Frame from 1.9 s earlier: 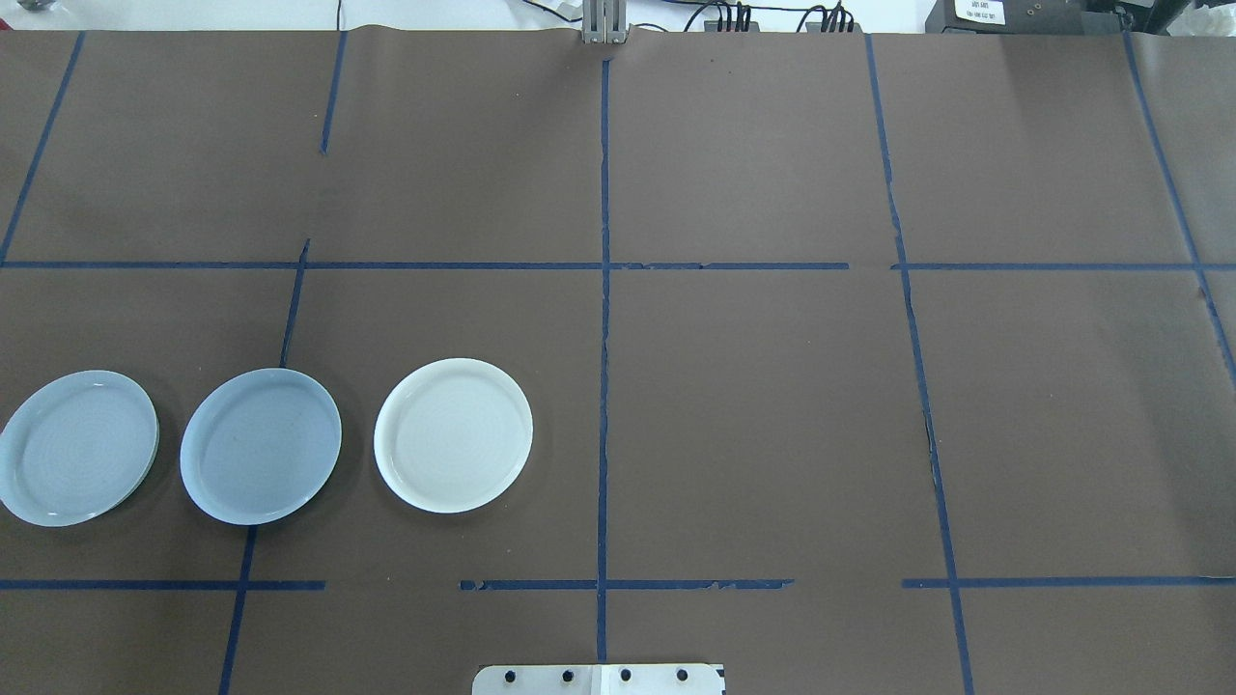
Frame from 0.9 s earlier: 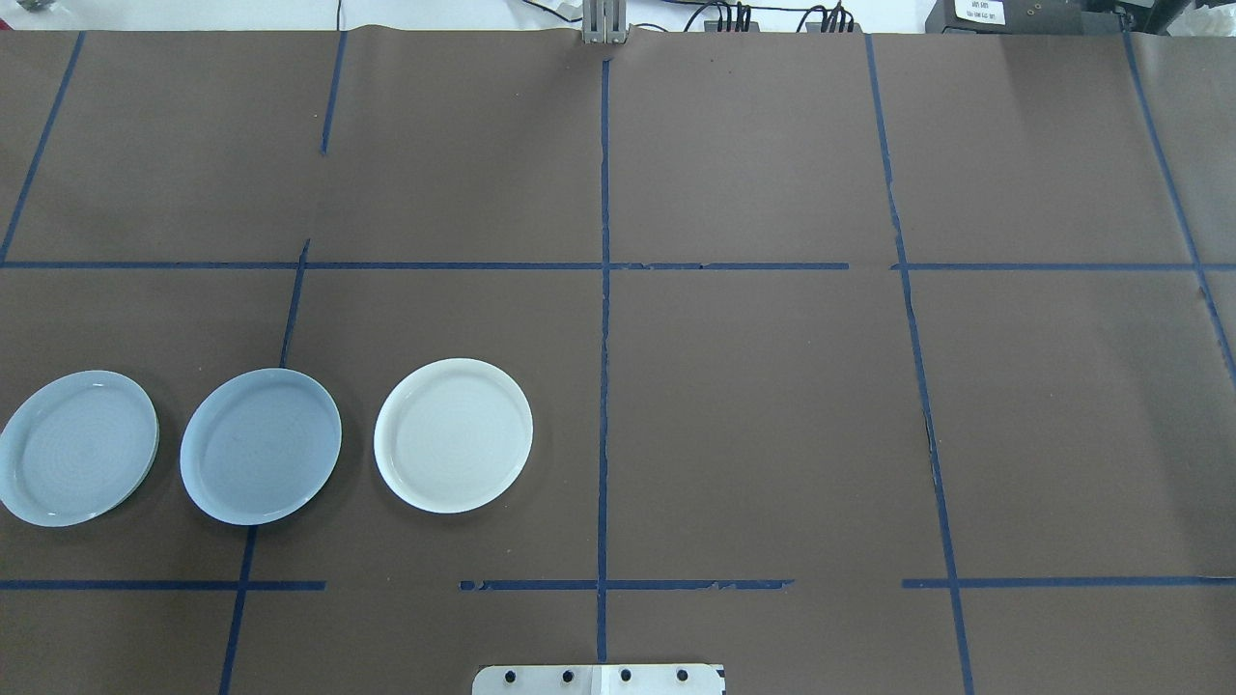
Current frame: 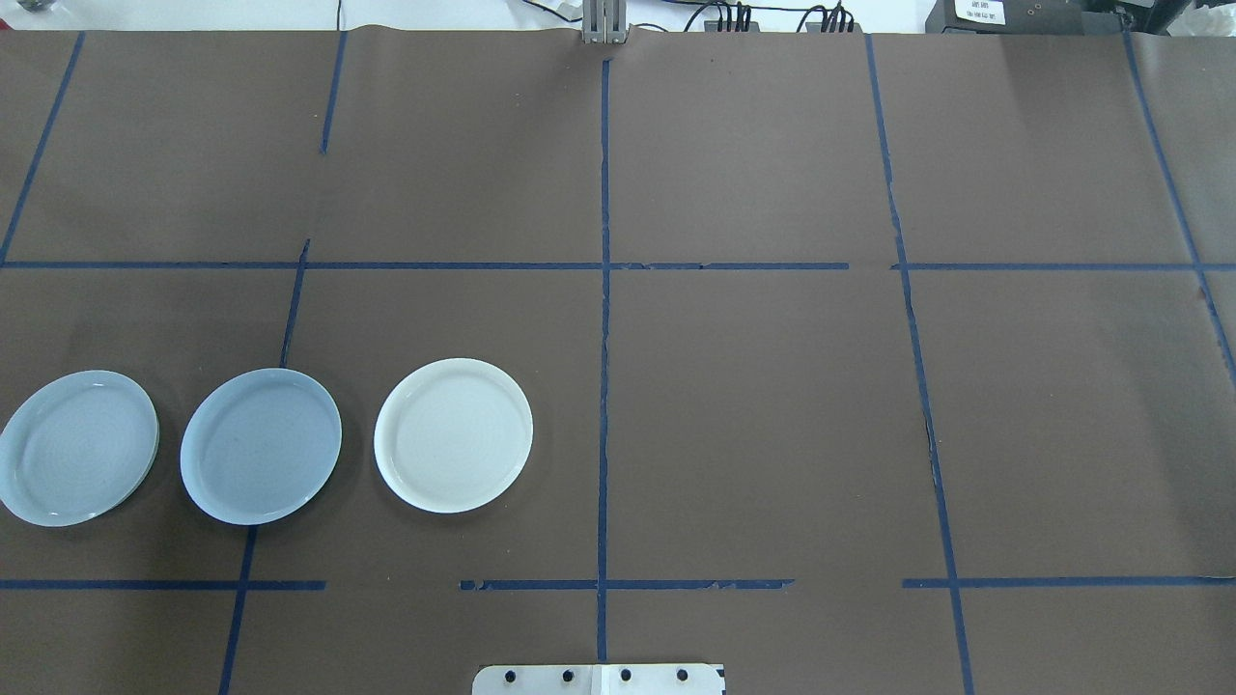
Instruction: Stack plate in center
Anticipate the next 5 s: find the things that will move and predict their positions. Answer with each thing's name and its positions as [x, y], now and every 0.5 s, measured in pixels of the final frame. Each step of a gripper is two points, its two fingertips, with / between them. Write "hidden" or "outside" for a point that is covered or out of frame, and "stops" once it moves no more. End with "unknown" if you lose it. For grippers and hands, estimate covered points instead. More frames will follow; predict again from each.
light blue plate: [77, 448] [77, 448] [77, 448] [77, 448] [72, 451] [72, 448] [82, 430] [132, 405] [201, 415] [230, 426] [248, 435]
gripper: outside [16, 422]/[0, 440] [20, 437]/[0, 450] [20, 445]/[3, 451] [12, 446]/[1, 450] [5, 434]/[0, 439] [12, 416]/[3, 422] [57, 403]/[47, 409] [123, 417]/[115, 423] [154, 429]/[147, 434] [173, 437]/[165, 441]

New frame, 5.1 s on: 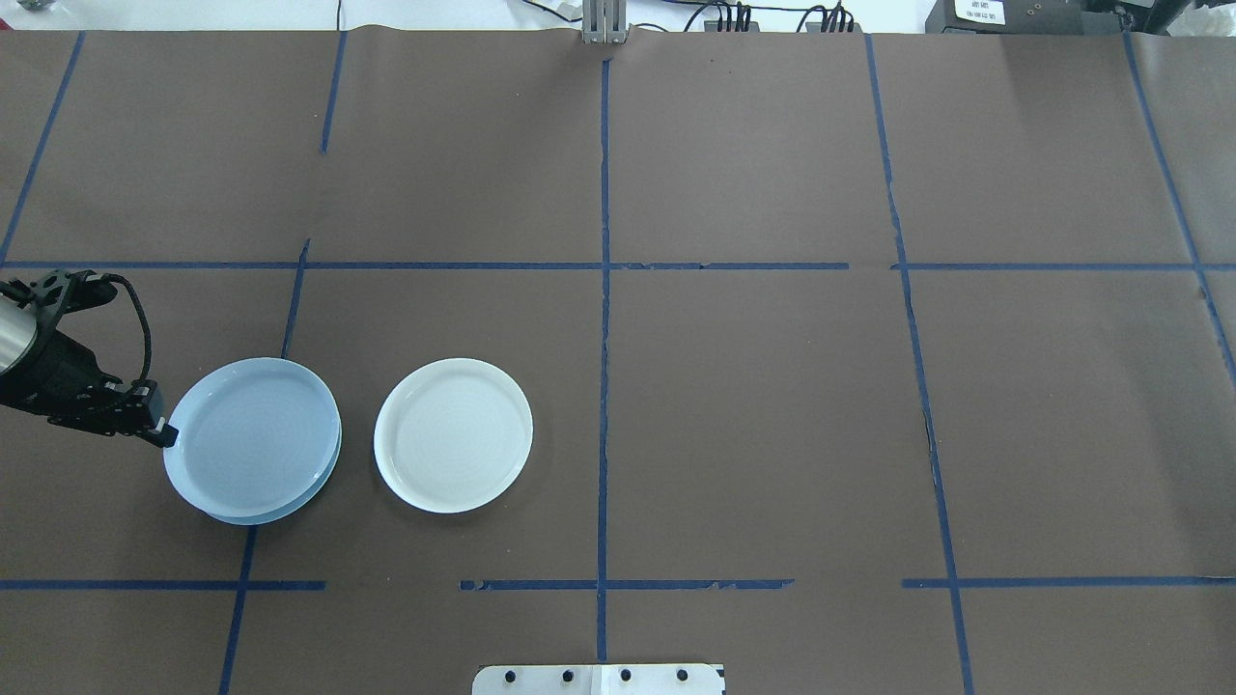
white plate: [452, 434] [452, 434] [452, 434] [452, 434] [452, 434] [452, 434] [452, 434] [456, 429] [463, 420] [415, 403] [306, 414]
gripper: [176, 438]/[168, 442] [201, 428]/[148, 437] [240, 403]/[174, 422] [331, 388]/[262, 416] [412, 451]/[342, 491] [432, 466]/[370, 503] [427, 476]/[387, 500] [417, 469]/[390, 486] [401, 455]/[389, 464] [341, 428]/[333, 434] [230, 427]/[220, 433]

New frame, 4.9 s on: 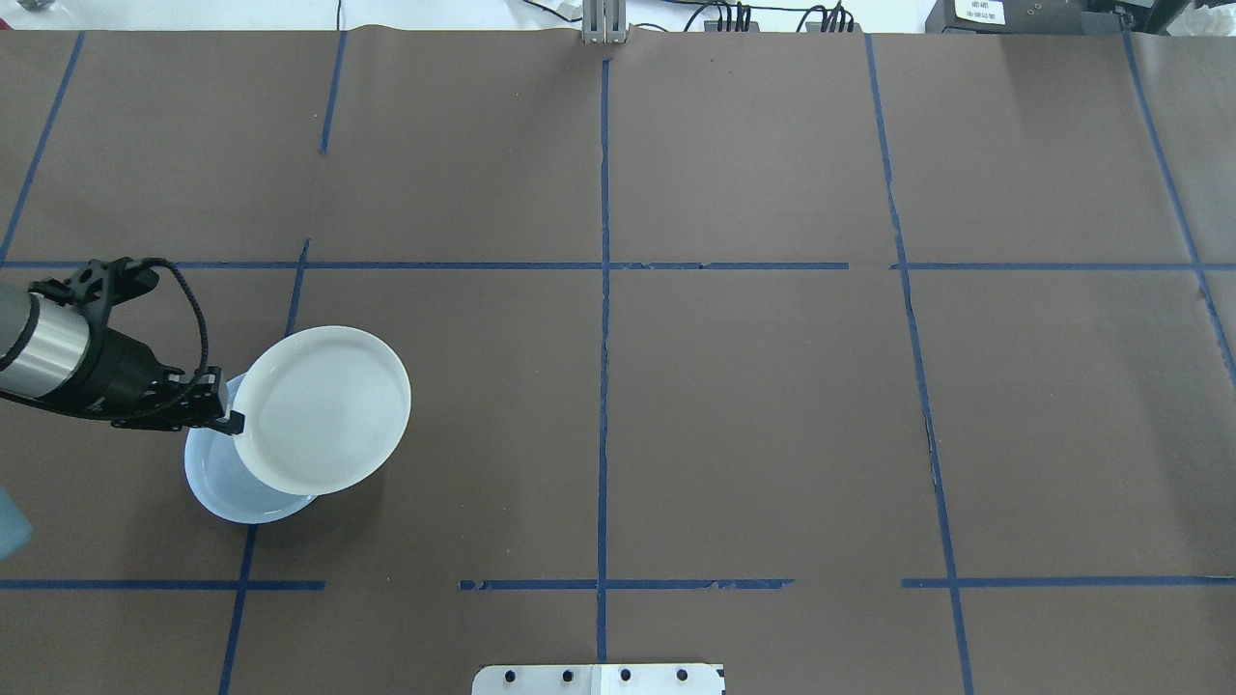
white plate: [321, 409] [272, 425] [260, 428] [253, 431] [262, 442] stops
gripper: [243, 425]/[234, 430] [199, 434]/[189, 438] [188, 438]/[179, 442] [184, 440]/[173, 444] [196, 435]/[155, 446] [118, 400]/[65, 413] [17, 376]/[0, 392] outside outside outside outside

